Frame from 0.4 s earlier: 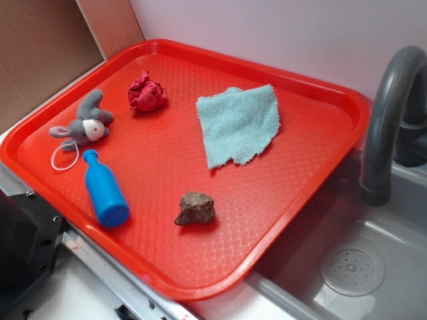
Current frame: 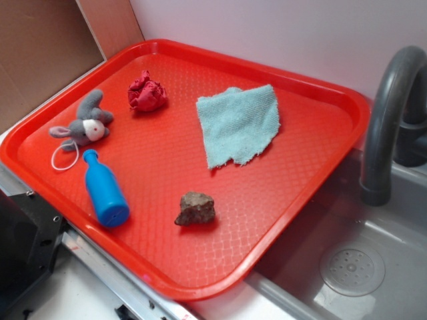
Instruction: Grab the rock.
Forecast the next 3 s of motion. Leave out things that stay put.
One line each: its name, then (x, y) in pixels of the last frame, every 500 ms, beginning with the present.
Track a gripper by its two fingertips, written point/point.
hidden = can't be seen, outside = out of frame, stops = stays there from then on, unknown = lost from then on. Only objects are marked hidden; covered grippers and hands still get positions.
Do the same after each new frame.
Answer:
brown rock: (196, 209) (196, 209) (196, 209) (196, 209) (196, 209) (195, 203) (191, 177)
robot's right gripper: outside (50, 35)/(56, 64) (139, 97)/(124, 144) (175, 148)/(168, 200) (196, 175)/(191, 225) (205, 194)/(199, 241) (201, 193)/(197, 226)

